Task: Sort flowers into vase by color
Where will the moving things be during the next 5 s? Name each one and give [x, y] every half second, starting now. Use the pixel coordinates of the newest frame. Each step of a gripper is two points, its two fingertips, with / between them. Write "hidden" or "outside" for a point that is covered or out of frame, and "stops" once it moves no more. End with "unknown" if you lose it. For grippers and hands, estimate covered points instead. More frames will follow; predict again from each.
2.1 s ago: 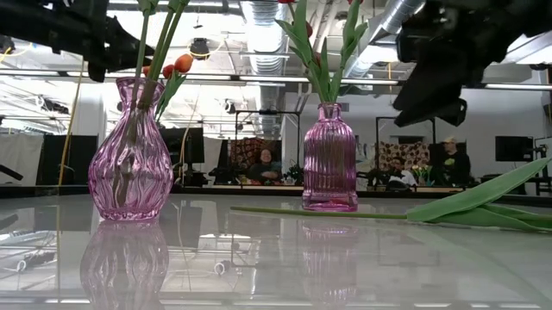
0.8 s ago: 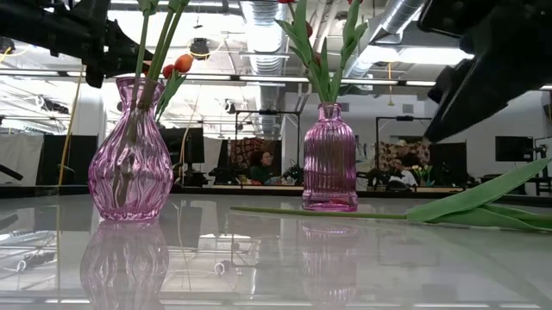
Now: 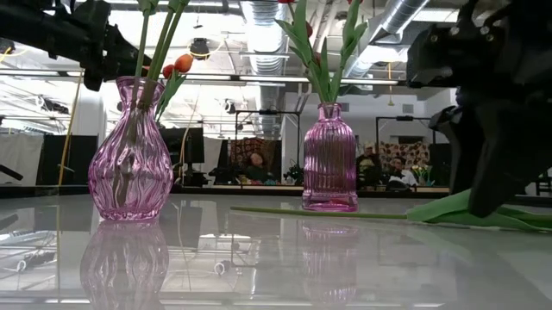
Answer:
red tulip with green stem and leaves: [457, 212] [458, 213] [455, 212] [448, 193] [442, 140] [439, 66] [436, 22] hidden hidden hidden hidden
robot's left gripper: [151, 74]/[154, 66] [151, 75]/[154, 66] [150, 76]/[153, 67] [150, 76]/[154, 67] [151, 72]/[154, 63] [155, 57]/[157, 46] [155, 56]/[157, 45] [156, 35]/[157, 22] [164, 2]/outside outside outside
robot's right gripper: [477, 200]/[457, 198] [473, 208]/[455, 205] [484, 228]/[471, 226] [493, 198]/[491, 197] [516, 124]/[513, 124] [490, 64]/[488, 64] [475, 0]/[473, 1] outside outside outside outside

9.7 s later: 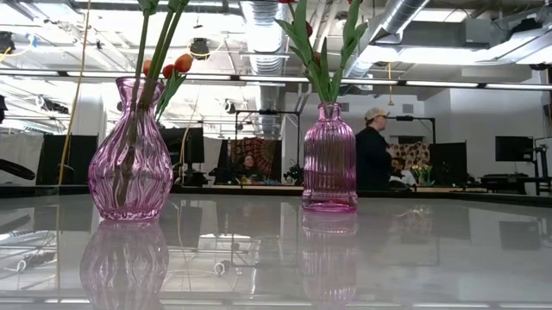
red tulip with green stem and leaves: hidden hidden hidden hidden hidden [292, 5] [298, 7] [305, 9] [311, 11] stops
robot's right gripper: outside outside outside outside [415, 21]/[416, 19] [405, 59]/[408, 58] [404, 78]/[408, 76] stops

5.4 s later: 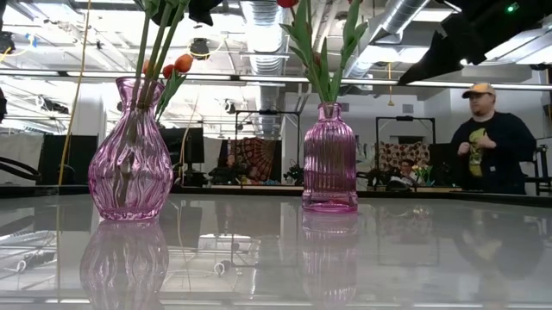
red tulip with green stem and leaves: [309, 10] [293, 8] [291, 8] [282, 16] [275, 21] [280, 20] [285, 20] [289, 19] [298, 28] [304, 24] [309, 32]

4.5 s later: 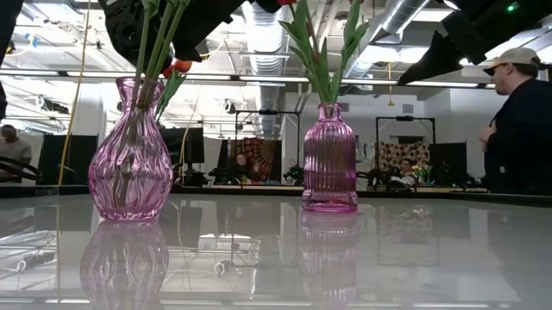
red tulip with green stem and leaves: [304, 24] [309, 32] [314, 45] [316, 60] [316, 64] stops
robot's left gripper: outside outside outside outside outside outside outside outside outside [139, 40]/[138, 39] [150, 67]/[149, 67]
robot's right gripper: [401, 78]/[405, 77] [401, 78]/[405, 77] [401, 78]/[405, 77] [401, 78]/[405, 77] [401, 78]/[405, 77] [400, 77]/[404, 76] [400, 76]/[403, 76] [387, 18]/[388, 19] outside [421, 20]/[421, 22] [412, 67]/[411, 68]

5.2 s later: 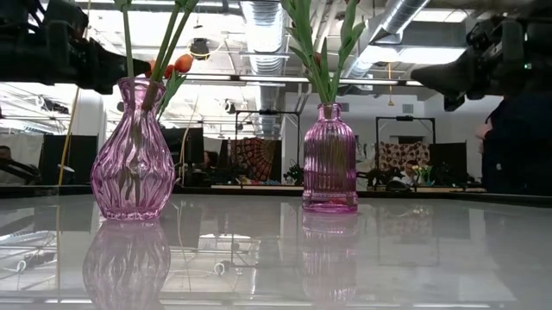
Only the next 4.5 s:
robot's left gripper: [150, 69]/[150, 68] [151, 79]/[151, 78] [151, 81]/[151, 81] [151, 80]/[151, 80] [151, 85]/[151, 85] [151, 85]/[151, 84] [151, 85]/[151, 84] [151, 83]/[151, 83] stops
robot's right gripper: [411, 75]/[411, 76] [410, 78]/[410, 79] [424, 81]/[423, 82] [423, 98]/[423, 99] [424, 99]/[423, 99] [426, 95]/[425, 96] stops

